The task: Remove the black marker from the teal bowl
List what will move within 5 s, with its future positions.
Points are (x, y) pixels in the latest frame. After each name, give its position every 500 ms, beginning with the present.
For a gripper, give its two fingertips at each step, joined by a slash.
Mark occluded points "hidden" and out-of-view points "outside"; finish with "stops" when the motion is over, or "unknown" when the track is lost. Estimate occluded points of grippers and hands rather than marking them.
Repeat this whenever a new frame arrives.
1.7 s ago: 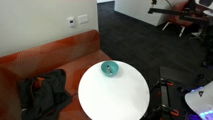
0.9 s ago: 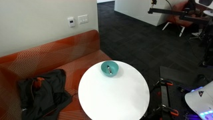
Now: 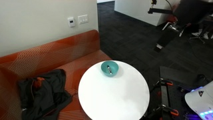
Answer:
gripper: (165, 41)/(155, 50) (143, 31)/(131, 34) (131, 39)/(120, 43) (130, 42)/(120, 45) (129, 40)/(120, 43) (122, 46)/(112, 48) (117, 53)/(108, 56) (117, 54)/(108, 56) (119, 55)/(110, 57) (118, 59)/(110, 61) (116, 62)/(109, 64)

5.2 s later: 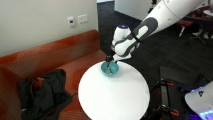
black marker: (110, 70) (110, 70) (110, 70) (110, 70) (110, 70) (108, 70) (107, 70) (107, 69) (110, 67) (110, 72) (110, 82)
gripper: (115, 63)/(108, 64) (114, 64)/(107, 65) (113, 65)/(107, 67) (113, 67)/(107, 69) (112, 68)/(106, 70) (108, 69)/(106, 70) (107, 69)/(106, 69) (107, 67)/(105, 67) (109, 63)/(107, 64) (107, 69)/(106, 70) (105, 82)/(104, 84)

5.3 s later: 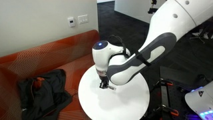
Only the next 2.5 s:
black marker: (110, 87) hidden (104, 90) stops
gripper: (107, 85)/(106, 87) (105, 88)/(105, 90) (103, 91)/(103, 93) (103, 89)/(103, 95) (103, 88)/(102, 99) (105, 84)/(102, 95)

